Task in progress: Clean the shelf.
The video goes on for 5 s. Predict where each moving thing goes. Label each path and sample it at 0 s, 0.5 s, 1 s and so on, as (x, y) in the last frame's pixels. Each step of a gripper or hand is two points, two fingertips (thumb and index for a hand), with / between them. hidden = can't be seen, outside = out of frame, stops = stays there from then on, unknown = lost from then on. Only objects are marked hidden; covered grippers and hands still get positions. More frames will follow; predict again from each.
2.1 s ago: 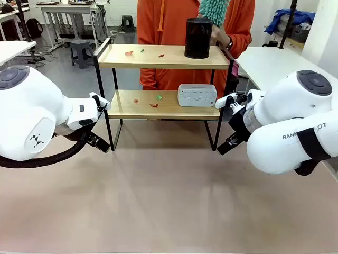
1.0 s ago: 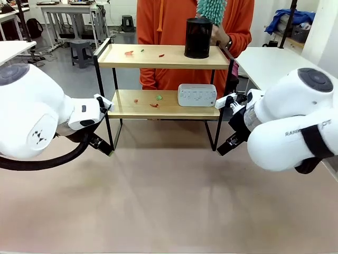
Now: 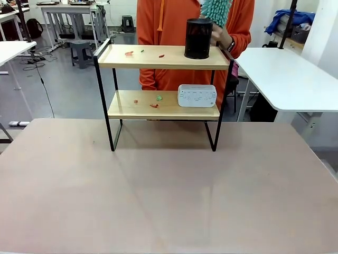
teal microfiber duster: (216, 6) (240, 30) (264, 59) (270, 66) (269, 65) (268, 65) (268, 64) (272, 69) (284, 84) (299, 100) (324, 120)
human hand: (212, 21)/(208, 28) (228, 37)/(223, 44) (244, 60)/(238, 68) (247, 65)/(241, 74) (247, 65)/(241, 74) (247, 65)/(241, 74) (246, 65)/(241, 74) (241, 73)/(237, 82) (229, 95)/(229, 103) (218, 111)/(221, 119) (213, 106)/(217, 112)
robot's right gripper: outside outside outside (328, 95)/(337, 59) (289, 89)/(291, 57) (286, 87)/(286, 58) (281, 77)/(282, 57) (277, 70)/(278, 66) (279, 73)/(279, 69) outside outside

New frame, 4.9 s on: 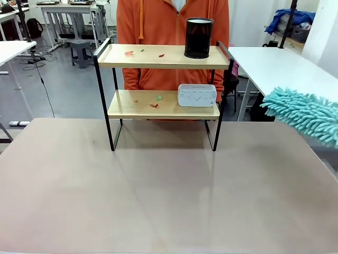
teal microfiber duster: (323, 121) (325, 119) (325, 119) (320, 132) (313, 149) (300, 152) (278, 134) (255, 115) (233, 103) (213, 103) (196, 105)
white power strip: (197, 95) (197, 95) (197, 95) (193, 65) (189, 26) (187, 3) (190, 2) (193, 1) (202, 1) (213, 0) (213, 0)
human hand: (214, 110)/(217, 117) (211, 89)/(218, 90) (196, 86)/(206, 94) (188, 60)/(197, 65) (182, 28)/(189, 28) (179, 9)/(185, 6) (182, 9)/(187, 4) (184, 8)/(189, 2) (193, 7)/(198, 1) (203, 6)/(210, 0) (203, 6)/(209, 0)
robot's right gripper: outside outside outside outside outside outside (286, 121)/(284, 121) (269, 122)/(267, 122) (255, 121)/(253, 121) (234, 116)/(231, 117) (212, 122)/(209, 122)

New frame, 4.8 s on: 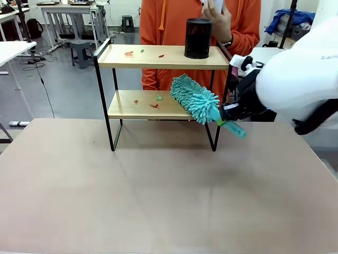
teal microfiber duster: (204, 105) (183, 104) (167, 111) (174, 134) (211, 126) (279, 90) (322, 84) (320, 110) stops
white power strip: (213, 0) (212, 0) (210, 0) (209, 0) (208, 0) (208, 0) (207, 0) (202, 16) (192, 55) (191, 89) (192, 91)
small pink paper scrap: (136, 101) (136, 101) (128, 103) (117, 165) stops
large green paper scrap: (159, 98) (154, 98) (131, 107) (132, 164) stops
long red paper scrap: (154, 105) (154, 105) (139, 112) (132, 161) stops
human hand: (204, 6)/(210, 0) (202, 6)/(208, 0) (201, 6)/(206, 0) (200, 6)/(204, 0) (200, 6)/(204, 0) (199, 6)/(203, 0) (198, 6)/(202, 0) (196, 19)/(202, 16) (193, 49)/(202, 55) (193, 69)/(198, 75) (194, 37)/(212, 31)
robot's right gripper: (221, 123)/(218, 123) (200, 122)/(197, 122) (188, 130)/(185, 130) (210, 143)/(209, 144) (242, 148)/(242, 148) outside outside (334, 134)/(333, 131) outside stops

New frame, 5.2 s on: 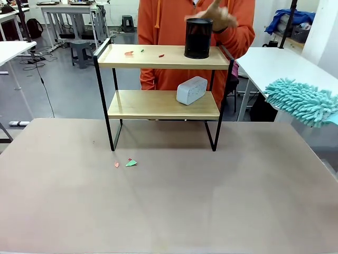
teal microfiber duster: (321, 108) (321, 108) (311, 40) (251, 44) (237, 47) (221, 40) (200, 43) (179, 48) (169, 55) (198, 68) (263, 51)
black mesh pen holder: (198, 38) (202, 12) (202, 2) (187, 2) (179, 4) (180, 1) (190, 0) (201, 0) (209, 0) (208, 0) (203, 0)
large pink paper scrap: (129, 53) (129, 53) (129, 53) (129, 53) (129, 53) (129, 53) (126, 54) (122, 56) (119, 79) (120, 189) (119, 188)
small green paper scrap: (142, 50) (142, 50) (142, 50) (142, 50) (142, 50) (142, 50) hidden hidden hidden (101, 171) (101, 172)
small red paper scrap: (161, 56) (161, 56) (161, 56) (161, 56) (161, 56) (161, 56) (151, 57) (139, 59) (130, 79) (130, 170) (130, 170)
human hand: (185, 19)/(217, 0) (197, 4)/(207, 5) (195, 2)/(197, 1) (181, 2)/(179, 0) (174, 2)/(170, 0) (175, 2)/(172, 0) (185, 2)/(182, 0) (197, 2)/(193, 0) (206, 2)/(202, 0) (204, 1)/(200, 0) (199, 1)/(194, 0)
robot's right gripper: outside outside (337, 61)/(337, 58) (258, 77)/(255, 76) (260, 79)/(258, 78) (241, 57)/(238, 56) (223, 62)/(220, 62) (188, 66)/(185, 66) (199, 69)/(197, 69) (248, 78)/(249, 77) (265, 82)/(266, 80)

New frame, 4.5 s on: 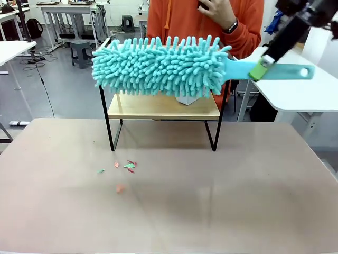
teal microfiber duster: (198, 68) (263, 51) (327, 34) (318, 83) (320, 107) (324, 102) (327, 91) (327, 58) (314, 34) (291, 79) (250, 108)
black mesh pen holder: (208, 0) (203, 0) (198, 0) (201, 18) (203, 35) (203, 39) stops
human hand: (204, 1)/(200, 0) (199, 1)/(194, 0) (193, 1)/(189, 0) (199, 9)/(205, 6) (200, 20)/(214, 15) (198, 31)/(220, 25) (215, 70)/(216, 77) (220, 112)/(222, 121) (218, 112)/(220, 121) (218, 112)/(219, 120) outside
robot's left gripper: outside outside outside outside outside outside outside (15, 34)/(27, 61) (70, 52)/(79, 79) (71, 58)/(80, 84) (107, 78)/(115, 102)
robot's right gripper: (248, 78)/(249, 77) (265, 82)/(266, 80) outside outside outside outside outside outside outside outside (331, 102)/(336, 100)

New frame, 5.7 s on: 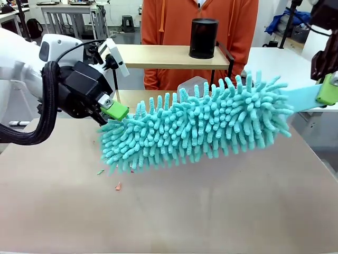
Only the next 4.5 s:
teal microfiber duster: (240, 114) (242, 112) (243, 112) (243, 113) (241, 120) (226, 117) (195, 80) (105, 33) (5, 13) (14, 59)
robot's left gripper: (125, 118)/(142, 140) (135, 133)/(149, 146) (143, 139)/(150, 144) (146, 142)/(149, 144) (144, 145)/(147, 147) (139, 144)/(142, 146) (112, 116)/(117, 119) (71, 66)/(77, 69) outside outside
robot's right gripper: (317, 104)/(321, 102) (319, 103)/(323, 101) (321, 103)/(325, 101) (321, 104)/(325, 102) (306, 93)/(317, 86) (296, 74)/(302, 47) (305, 124)/(311, 96) (306, 121)/(312, 93) stops

